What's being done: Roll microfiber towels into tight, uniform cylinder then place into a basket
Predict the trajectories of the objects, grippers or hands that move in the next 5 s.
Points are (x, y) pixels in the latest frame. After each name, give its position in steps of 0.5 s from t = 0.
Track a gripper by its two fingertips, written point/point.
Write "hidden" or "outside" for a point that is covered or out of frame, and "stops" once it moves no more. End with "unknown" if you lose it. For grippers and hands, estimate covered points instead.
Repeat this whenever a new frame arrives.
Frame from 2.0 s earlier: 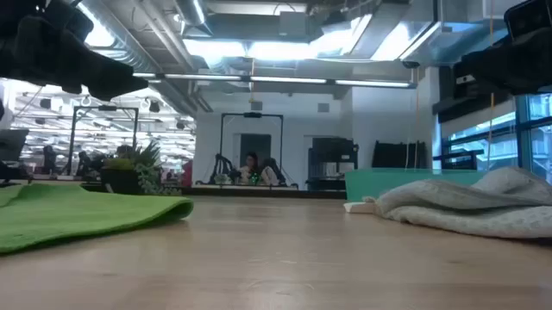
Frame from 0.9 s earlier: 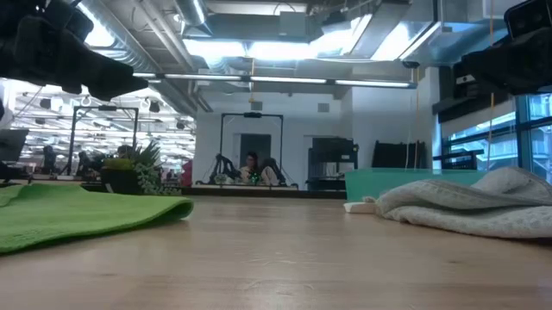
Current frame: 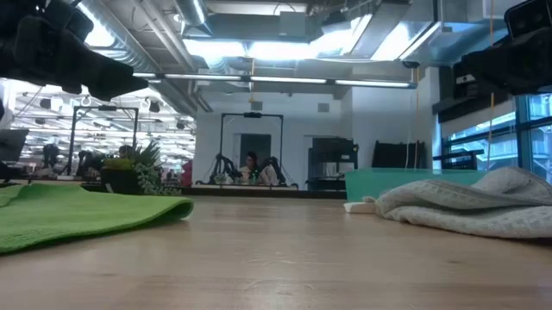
robot's left gripper: (147, 83)/(131, 71) (147, 83)/(132, 70) (149, 76)/(139, 59) (148, 73)/(142, 58) (145, 27)/(132, 7) (110, 72)/(97, 52) (50, 93)/(37, 81) outside outside outside outside
robot's right gripper: (468, 59)/(464, 61) (469, 59)/(464, 61) (469, 59)/(464, 61) (469, 59)/(464, 61) (469, 48)/(465, 50) (457, 7)/(456, 7) (427, 12)/(426, 13) (413, 19)/(412, 20) (411, 22)/(410, 23) (410, 25)/(409, 26) (410, 26)/(409, 27)

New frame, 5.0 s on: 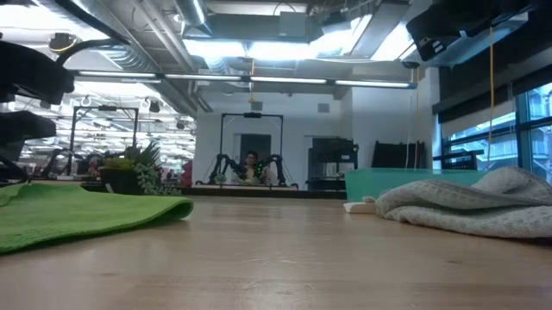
green microfiber towel: (69, 215) (81, 210) (131, 201) (179, 198) (185, 201) stops
robot's left gripper: outside outside (166, 180)/(166, 180) (197, 202)/(196, 203) (221, 173)/(218, 173) (219, 183)/(217, 182) (227, 187)/(224, 187) (225, 194)/(222, 193) (222, 197)/(218, 195) (217, 206)/(213, 204) (215, 203)/(214, 202)
robot's right gripper: (410, 26)/(409, 27) (408, 28)/(407, 29) (407, 29)/(406, 30) (406, 31)/(405, 32) (407, 33)/(406, 34) (407, 33)/(406, 34) (411, 40)/(410, 41) stops

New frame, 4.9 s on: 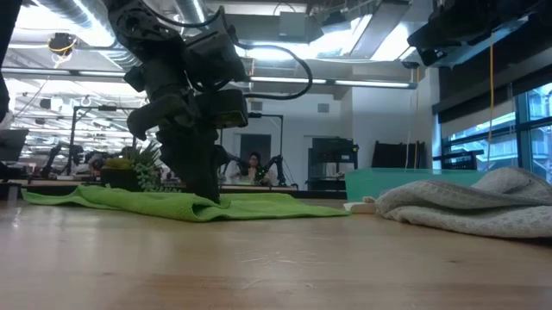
green microfiber towel: (186, 204) (175, 195) (163, 186) (154, 179) (154, 180) (155, 181) (155, 182) (155, 182) (155, 182) (166, 176) (179, 169)
robot's left gripper: (215, 204)/(215, 204) (209, 162)/(209, 162) (153, 124)/(153, 124) (135, 117)/(135, 117) (133, 125)/(133, 125) (133, 125)/(133, 125) (133, 125)/(133, 125) (133, 125)/(133, 125) (133, 125)/(133, 125) (137, 125)/(137, 125) (162, 98)/(162, 98)
robot's right gripper: (411, 41)/(410, 41) (410, 39)/(409, 40) (407, 48)/(406, 49) (375, 103)/(369, 103) (337, 169)/(329, 167) (339, 208)/(331, 204) (333, 206)/(327, 202) (339, 210)/(334, 208) (334, 226)/(330, 223) (332, 227)/(332, 227) (322, 156)/(322, 156)

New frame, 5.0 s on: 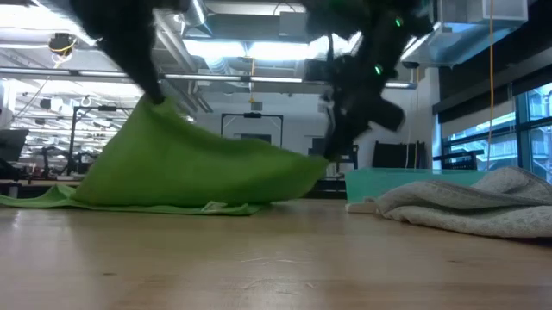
green microfiber towel: (179, 169) (205, 147) (225, 128) (240, 111) (243, 112) (232, 124) (220, 148) (206, 174) (201, 183) (205, 186) (206, 192)
robot's left gripper: (162, 98)/(162, 98) (183, 45)/(183, 45) (194, 20)/(194, 20) (188, 17)/(188, 17) (194, 24)/(194, 24) (170, 18)/(170, 18) (112, 66)/(112, 66) (71, 132)/(71, 132) (115, 141)/(115, 141) (128, 155)/(128, 155) (141, 163)/(143, 164)
robot's right gripper: (322, 156)/(322, 156) (296, 74)/(296, 74) (300, 42)/(300, 42) (302, 24)/(302, 24) (308, 45)/(308, 45) (326, 62)/(326, 62) (356, 117)/(356, 117) (364, 158)/(364, 158) (319, 169)/(319, 169) (302, 171)/(302, 171) (299, 171)/(299, 171)

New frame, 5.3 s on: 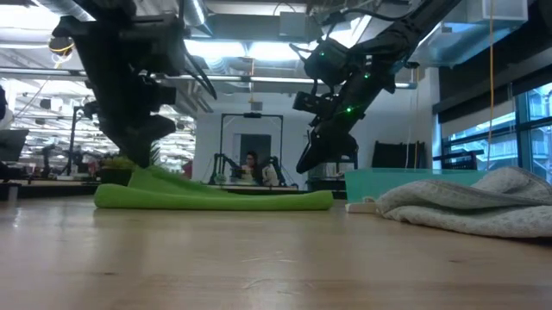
green microfiber towel: (207, 195) (212, 199) (212, 199) (214, 203) (211, 204) (199, 204) (195, 205) (194, 206) (193, 207) (189, 207) (205, 193)
robot's left gripper: (140, 162)/(146, 165) (150, 163)/(155, 166) (135, 200)/(137, 203) (146, 192)/(145, 193) (134, 183)/(135, 187) (123, 204)/(122, 205) (161, 168)/(160, 166) (162, 146)/(161, 145) stops
robot's right gripper: (298, 172)/(298, 169) (308, 169)/(298, 171) (313, 187)/(305, 189) (307, 190)/(305, 187) (312, 190)/(302, 193) (301, 206)/(296, 205) (293, 184)/(290, 179) (305, 170)/(285, 162) (289, 203)/(263, 189) (274, 221)/(259, 209) (257, 165)/(256, 165)

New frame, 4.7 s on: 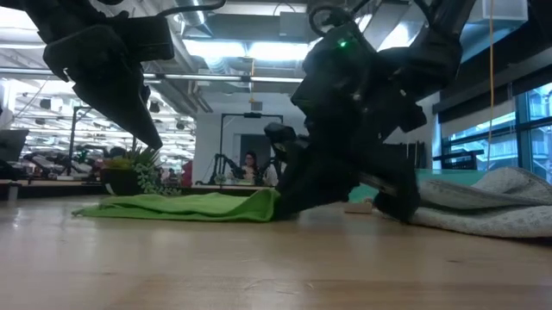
green microfiber towel: (186, 207) (217, 183) (235, 178) (247, 187) (248, 193) (249, 195) (251, 196) (239, 200) (216, 202) (207, 202) (207, 202)
robot's left gripper: (159, 146)/(158, 144) (158, 147)/(156, 146) (157, 147)/(156, 146) (157, 147)/(156, 146) (157, 147)/(156, 146) (181, 139)/(183, 140) (197, 181)/(202, 184) (196, 173)/(199, 175) (150, 171)/(142, 171) (130, 169)/(120, 168) (134, 169)/(121, 170)
robot's right gripper: (268, 214)/(266, 213) (252, 153)/(252, 153) (264, 156)/(264, 156) (272, 165)/(272, 165) (272, 169)/(277, 169) (277, 150)/(282, 151) (291, 194)/(293, 192) (299, 207)/(299, 207) (275, 185)/(277, 192) (265, 156)/(260, 157) (288, 200)/(275, 194)

